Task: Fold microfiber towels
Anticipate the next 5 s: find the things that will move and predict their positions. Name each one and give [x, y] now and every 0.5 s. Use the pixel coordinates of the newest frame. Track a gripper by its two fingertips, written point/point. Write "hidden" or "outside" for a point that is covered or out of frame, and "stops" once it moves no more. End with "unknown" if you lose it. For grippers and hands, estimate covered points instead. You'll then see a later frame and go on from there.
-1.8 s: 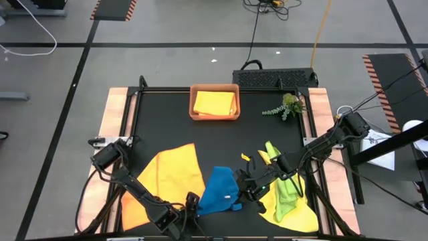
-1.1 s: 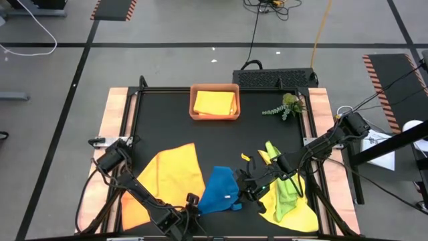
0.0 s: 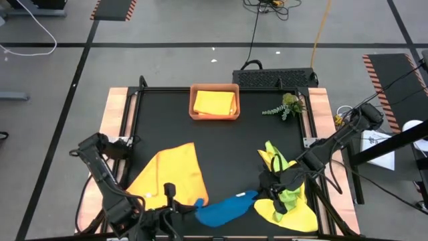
blue microfiber towel: [225, 210] [222, 197] [222, 190] [221, 191] [222, 191] [224, 171] [227, 160] [227, 164] [227, 167] stops
left gripper: [197, 209]/[197, 207] [193, 187]/[192, 185] [193, 183]/[192, 181] [191, 183]/[190, 181] [194, 174]/[194, 172] [206, 149]/[205, 147] [208, 140]/[207, 138] [205, 156]/[204, 154] [203, 170]/[202, 168] [205, 181]/[204, 178] [211, 183]/[210, 173]
right gripper: [254, 199]/[253, 197] [251, 185]/[249, 183] [248, 190]/[247, 188] [247, 188]/[246, 186] [248, 171]/[247, 168] [250, 151]/[249, 148] [251, 141]/[250, 139] [250, 155]/[250, 152] [251, 169]/[250, 166] [252, 176]/[251, 172] [252, 170]/[251, 161]

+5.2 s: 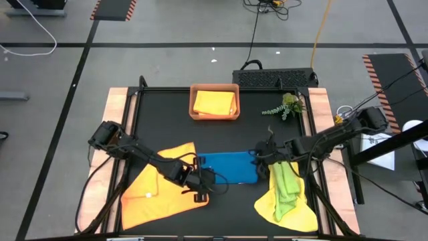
left gripper: [214, 183]/[213, 169] [225, 181]/[223, 167] [233, 179]/[231, 169] [234, 178]/[233, 172] [230, 173]/[229, 168] [229, 168]/[228, 161] [232, 164]/[230, 156] [237, 161]/[234, 153] [241, 160]/[238, 150] [244, 161]/[242, 147] [244, 163]/[244, 148]
right gripper: [251, 164]/[251, 154] [250, 164]/[251, 155] [249, 163]/[251, 155] [250, 159]/[252, 152] [252, 157]/[253, 150] [254, 157]/[254, 150] [254, 156]/[254, 150] [252, 156]/[252, 151] [250, 158]/[250, 154] [247, 163]/[245, 159] [247, 167]/[244, 162]

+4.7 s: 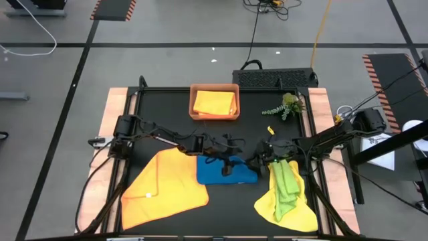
blue microfiber towel: [227, 168] [227, 168] [227, 168] [227, 168] [226, 168] [226, 168] [226, 168] [226, 170] [229, 176] [232, 181] [231, 183]
left gripper: [245, 162]/[243, 147] [244, 163]/[244, 149] [244, 164]/[244, 152] [243, 163]/[243, 154] [242, 161]/[242, 155] [241, 159]/[241, 157] [241, 157]/[241, 154] [239, 159]/[238, 157] [234, 165]/[233, 163] [228, 171]/[228, 168] [224, 172]/[223, 169]
right gripper: [246, 165]/[243, 161] [247, 168]/[244, 163] [249, 171]/[244, 165] [249, 175]/[246, 168] [250, 179]/[248, 172] [250, 183]/[250, 175] [248, 181]/[248, 173] [247, 181]/[248, 173] [249, 181]/[249, 176] stops

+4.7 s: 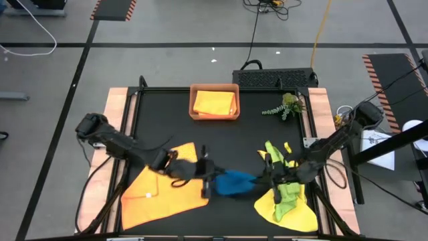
blue microfiber towel: [233, 183] [230, 183] [227, 184] [226, 175] [226, 163] [224, 166] [225, 170] stops
left gripper: [226, 173]/[225, 171] [222, 171]/[222, 168] [219, 168]/[218, 165] [218, 158]/[218, 155] [219, 148]/[218, 146] [215, 159]/[214, 156] [213, 171]/[212, 166] [213, 171]/[213, 163] [215, 162]/[214, 154] [217, 157]/[214, 153] [218, 156]/[216, 153]
right gripper: [251, 182]/[251, 180] [248, 178]/[247, 175] [245, 173]/[244, 171] [243, 163]/[242, 161] [240, 156]/[240, 153] [237, 170]/[237, 168] [236, 182]/[236, 177] [235, 180]/[235, 172] [235, 169]/[236, 160] [238, 167]/[239, 160] [241, 165]/[241, 161]

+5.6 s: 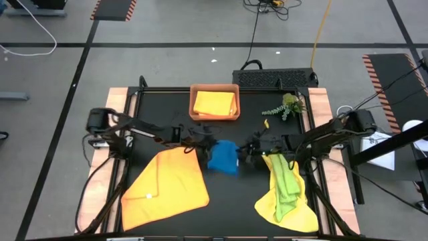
blue microfiber towel: [223, 157] [222, 125] [216, 113] [212, 102] [214, 102] [215, 102] stops
left gripper: [219, 144]/[217, 141] [209, 118]/[209, 116] [204, 105]/[203, 102] [200, 94]/[198, 90] [197, 95]/[195, 88] [201, 102]/[199, 94] [207, 100]/[205, 94] [209, 102]/[208, 96] [203, 118]/[201, 111] [196, 139]/[188, 121] [189, 151]/[181, 133]
right gripper: [236, 151]/[236, 149] [239, 121]/[239, 118] [231, 107]/[231, 104] [225, 94]/[226, 91] [227, 92]/[230, 84] [223, 95]/[226, 87] [218, 100]/[220, 93] [220, 102]/[221, 94] [220, 103]/[224, 95] [225, 148]/[225, 142] [226, 159]/[226, 154]

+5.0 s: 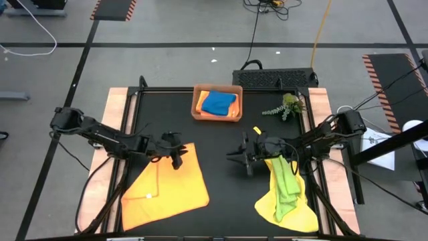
large orange microfiber towel: [167, 187] [167, 187] [167, 187] [167, 187] [167, 187] [167, 187] [167, 187] [167, 187] [170, 185] [174, 184] [180, 190]
left gripper: [189, 151]/[181, 133] [189, 155]/[184, 138] [184, 162]/[182, 145] [173, 164]/[169, 146] [163, 183]/[156, 169] [158, 195]/[148, 182] [154, 195]/[147, 186] [150, 195]/[147, 191] [152, 190]/[150, 187] [157, 187]/[155, 184] [164, 192]/[162, 189]
right gripper: [226, 159]/[226, 154] [226, 151]/[225, 145] [226, 151]/[225, 146] [226, 151]/[226, 146] [226, 151]/[225, 146] [226, 152]/[225, 147] [225, 153]/[224, 148] [224, 154]/[224, 149] [215, 154]/[214, 149] [205, 147]/[204, 143] [204, 148]/[203, 143]

